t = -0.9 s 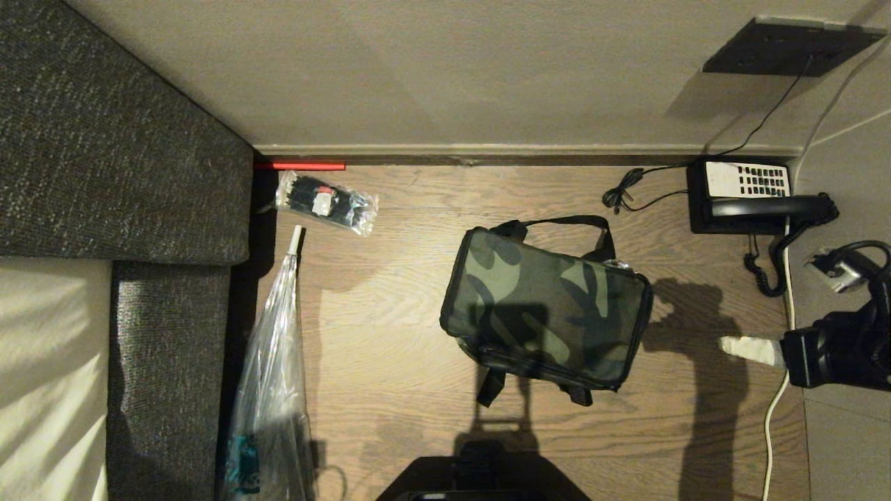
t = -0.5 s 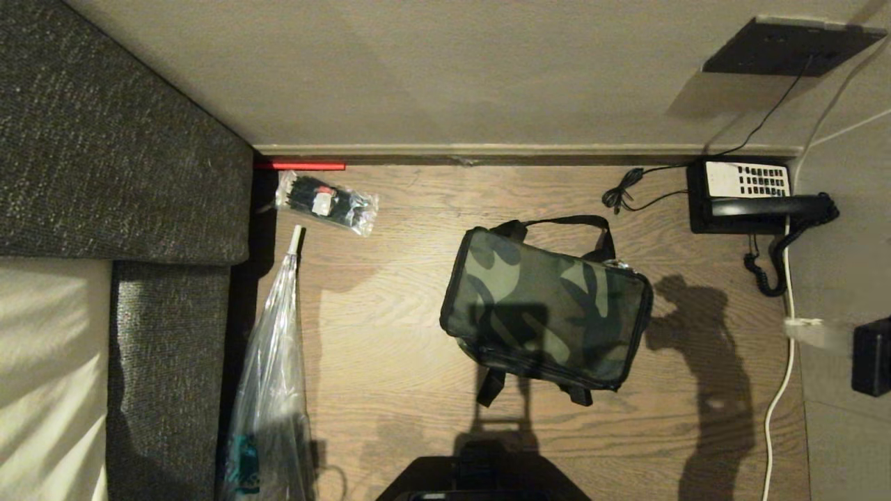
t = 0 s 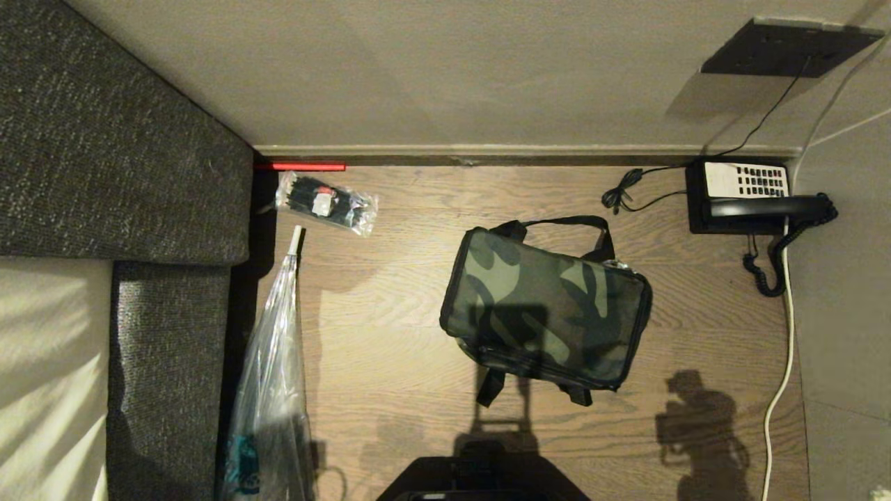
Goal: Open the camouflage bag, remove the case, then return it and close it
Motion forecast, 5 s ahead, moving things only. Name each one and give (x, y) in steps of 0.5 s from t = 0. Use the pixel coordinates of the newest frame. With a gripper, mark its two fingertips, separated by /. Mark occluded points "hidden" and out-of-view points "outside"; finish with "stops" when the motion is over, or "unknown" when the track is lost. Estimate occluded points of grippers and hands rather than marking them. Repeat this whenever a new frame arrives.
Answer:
robot's right gripper: (866, 493)/(868, 492) outside outside stops

